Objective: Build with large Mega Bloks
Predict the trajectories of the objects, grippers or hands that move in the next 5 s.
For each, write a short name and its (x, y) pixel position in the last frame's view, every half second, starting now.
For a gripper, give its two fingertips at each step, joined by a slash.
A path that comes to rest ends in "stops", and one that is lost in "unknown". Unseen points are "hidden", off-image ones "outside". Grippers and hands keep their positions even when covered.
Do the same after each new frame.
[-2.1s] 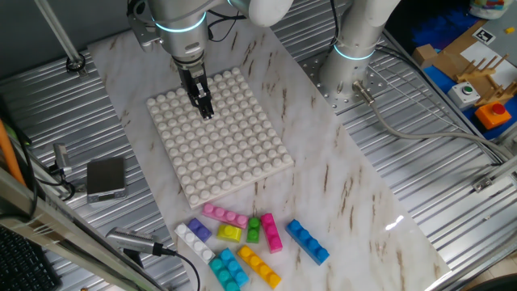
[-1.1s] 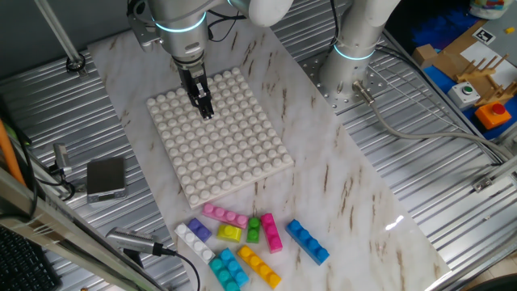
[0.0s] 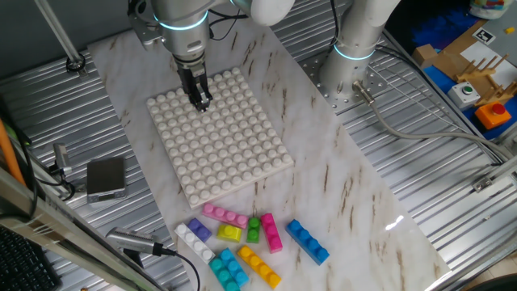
gripper: (202, 113)/(196, 103) (199, 108)/(199, 108) (199, 108)/(199, 108) (200, 108)/(200, 108) (199, 108)/(199, 108) (190, 109)/(190, 109) (185, 110)/(185, 110) (187, 111)/(187, 111) (188, 111)/(188, 111) (188, 111)/(188, 111) (190, 121)/(190, 121)

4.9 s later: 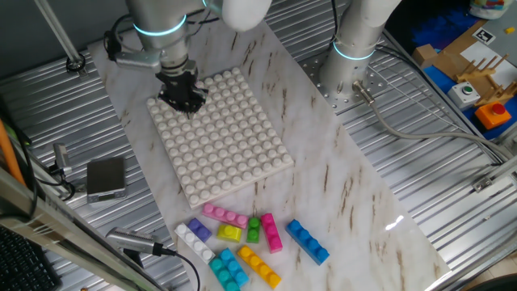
gripper: (190, 118)/(190, 118) (197, 138)/(197, 138) (207, 152)/(207, 152) (207, 151)/(207, 151) (208, 154)/(208, 154) (208, 172)/(208, 172) (217, 197)/(217, 197) (221, 195)/(221, 195) (220, 195)/(220, 195) (222, 202)/(222, 202) (228, 214)/(228, 214)

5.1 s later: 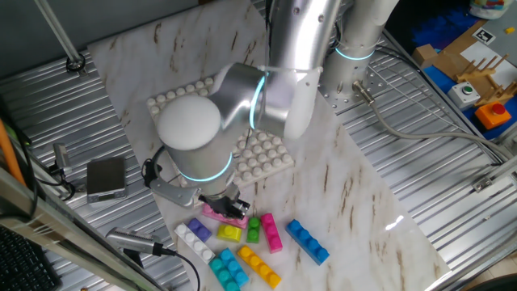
small yellow block: (229, 233) (229, 233) (229, 233) (229, 233) (229, 233) (229, 233) (229, 233) (229, 233) (229, 230) (231, 220) (231, 201)
gripper: (230, 216)/(230, 216) (236, 225)/(231, 223) (239, 227)/(226, 221) (236, 230)/(223, 224) (235, 233)/(222, 227) (235, 233)/(222, 228) (235, 234)/(222, 228) (233, 233)/(224, 230) (232, 231)/(224, 228) (234, 224)/(226, 221) (233, 207)/(225, 205)

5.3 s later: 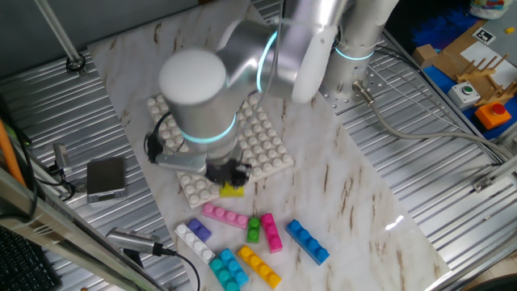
small yellow block: (232, 189) (231, 177) (231, 171) (231, 171) (228, 167) (224, 159) (220, 150) (215, 149) stops
gripper: (235, 179)/(226, 178) (234, 166)/(225, 166) (234, 166)/(225, 166) (234, 166)/(225, 165) (233, 166)/(225, 164) (229, 154)/(220, 154) (221, 143)/(213, 145) (216, 143)/(209, 146) (217, 144)/(209, 146) stops

